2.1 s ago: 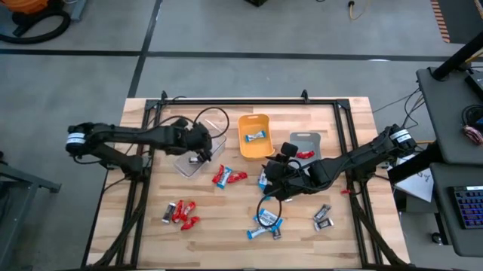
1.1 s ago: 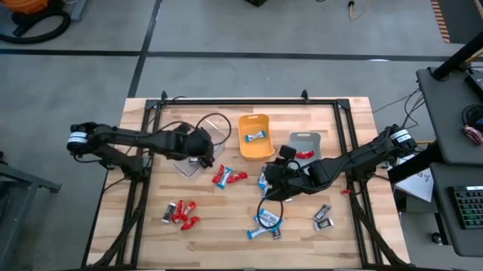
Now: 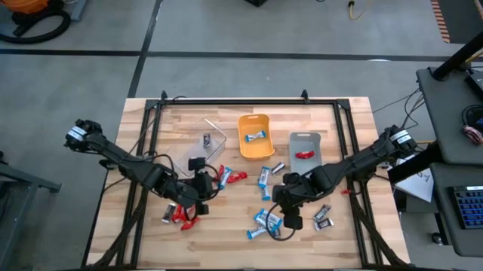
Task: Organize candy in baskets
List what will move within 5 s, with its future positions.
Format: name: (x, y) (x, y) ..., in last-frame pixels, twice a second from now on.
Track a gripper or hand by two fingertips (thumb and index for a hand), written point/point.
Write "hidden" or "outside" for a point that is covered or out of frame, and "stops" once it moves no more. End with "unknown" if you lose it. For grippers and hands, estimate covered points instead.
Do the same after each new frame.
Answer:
blue and white candy bar: (270, 218) (270, 218) (270, 218) (270, 218) (269, 218) (269, 217) (266, 210) (260, 198) (256, 170) (257, 133) (257, 129)
robot's right gripper: (281, 212)/(281, 206) (281, 216)/(284, 208) (279, 218)/(284, 211) (276, 221)/(280, 213) (274, 222)/(279, 215) (276, 219)/(278, 216) (275, 219)/(275, 218) (267, 212)/(267, 211) (259, 168)/(259, 168) (264, 128)/(264, 128) (261, 128)/(262, 125)

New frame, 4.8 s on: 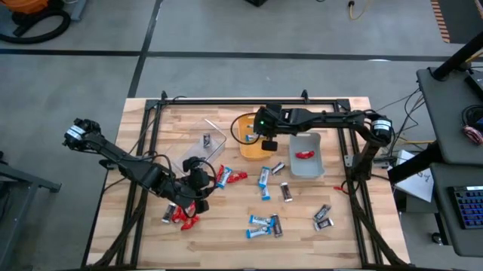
red wrapped candy: (187, 210) (187, 210) (187, 210) hidden hidden hidden hidden hidden (233, 202) (243, 196) (246, 193)
robot's left gripper: (217, 179)/(218, 185) (216, 184)/(217, 190) (208, 203)/(209, 209) (195, 217)/(197, 222) (188, 206)/(191, 211) (189, 202)/(193, 208) (191, 204)/(192, 205) (206, 205)/(206, 205) (238, 207)/(238, 207) (245, 193)/(245, 193) (250, 189)/(250, 189)
robot's right gripper: (263, 127)/(263, 126) (265, 128)/(266, 124) (268, 159)/(268, 155) (272, 183)/(272, 179) (271, 183)/(271, 179) (270, 183)/(270, 179) (269, 183)/(269, 179) (271, 192)/(270, 188) (259, 203)/(258, 198) (252, 198)/(252, 190) (246, 195)/(247, 185)

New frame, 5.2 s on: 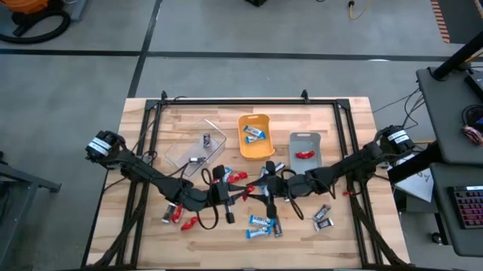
robot's left gripper: (250, 189)/(250, 189) (250, 187)/(251, 190) (246, 182)/(248, 191) (242, 182)/(245, 191) (235, 186)/(237, 195) (223, 195)/(225, 204) (214, 196)/(216, 204) (205, 186)/(207, 195) (208, 169)/(211, 178) (205, 169)/(207, 177) (204, 169)/(206, 177)
robot's right gripper: (246, 194)/(246, 186) (246, 191)/(246, 190) (260, 176)/(260, 175) (302, 150)/(303, 149) (306, 156)/(309, 153) (303, 157)/(308, 151) (290, 163)/(294, 157) (271, 176)/(275, 169) (261, 181)/(266, 175) stops

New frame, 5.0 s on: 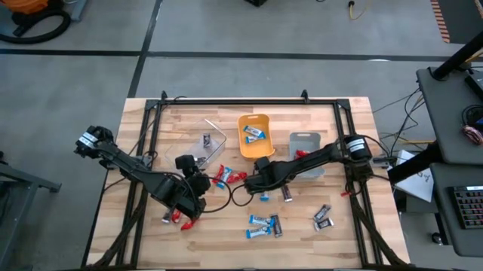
robot's left gripper: (204, 169)/(206, 177) (204, 169)/(206, 177) (204, 169)/(206, 177) (207, 177)/(209, 185) (204, 199)/(204, 209) (198, 208)/(200, 217) (179, 210)/(184, 217) (177, 204)/(182, 210) (178, 202)/(183, 207) (180, 205)/(180, 206) (198, 215)/(198, 215)
robot's right gripper: (260, 178)/(268, 175) (261, 179)/(266, 177) (262, 182)/(265, 181) (257, 179)/(259, 177) (258, 145)/(259, 143) (255, 140)/(259, 134) (256, 155)/(259, 148) (256, 174)/(258, 166) (256, 175)/(258, 167) (257, 177)/(258, 170) (264, 191)/(264, 183)

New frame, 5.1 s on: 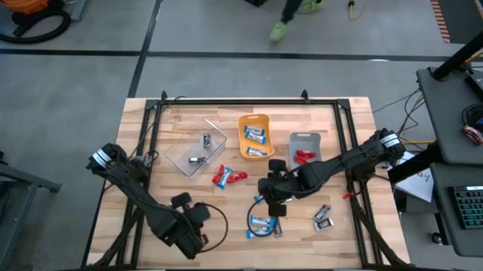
red wrapped candy: hidden hidden (233, 224) (237, 217) (239, 214) (241, 212) (244, 209) (266, 179) hidden hidden (296, 146)
hand on the left: outside outside outside outside (134, 14)/(131, 18) (135, 21)/(132, 24) (136, 24)/(134, 28) (135, 27)/(134, 31) (134, 35)/(132, 40) (134, 45)/(131, 50) (136, 37)/(134, 43)
hand on the right: outside outside outside (200, 32)/(203, 36) (193, 47)/(196, 52) (195, 51)/(199, 56) outside outside outside outside outside
robot's left gripper: (201, 217)/(201, 217) (213, 219)/(213, 219) (235, 223)/(235, 223) (239, 214)/(239, 214) (242, 211)/(242, 211) (244, 208)/(244, 208) (244, 205)/(244, 207) (241, 200)/(241, 206) stops
robot's right gripper: (265, 192)/(265, 185) (261, 200)/(261, 193) (250, 214)/(248, 207) (246, 216)/(244, 208) (245, 216)/(243, 208) (244, 213)/(243, 206) (244, 208)/(243, 208) (259, 182)/(259, 182) (302, 142)/(302, 142) (302, 138)/(303, 138) (299, 140)/(305, 137)

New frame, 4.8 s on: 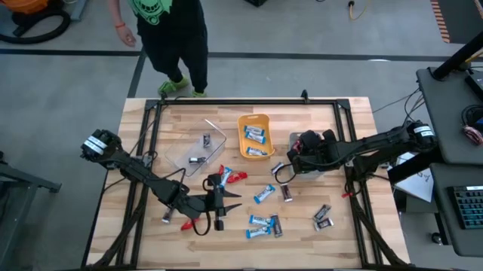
blue and white candy bar: (264, 193) (264, 193) (264, 193) (264, 193) (264, 193) (264, 193) (264, 193) (264, 193) (263, 194) (254, 196) (254, 196)
hand on the right: outside outside outside (186, 4)/(178, 14) (154, 7)/(148, 15) (122, 10)/(117, 16) (83, 10)/(79, 15) (26, 16)/(23, 21) (5, 19)/(3, 25) (14, 18)/(22, 25) outside
robot's left gripper: (241, 196)/(241, 202) (238, 196)/(239, 202) (234, 198)/(235, 204) (227, 192)/(228, 198) (225, 185)/(226, 191) (225, 185)/(227, 191) (226, 185)/(227, 191) (225, 185)/(227, 191) (225, 186)/(226, 191) stops
robot's right gripper: (300, 139)/(304, 137) (294, 148)/(299, 145) (284, 181)/(285, 175) (277, 195)/(276, 188) (269, 198)/(267, 191) (264, 192)/(264, 191) (264, 198)/(261, 188) (265, 196)/(263, 188) (263, 195)/(263, 194) (254, 196)/(254, 196) (259, 191)/(259, 191)

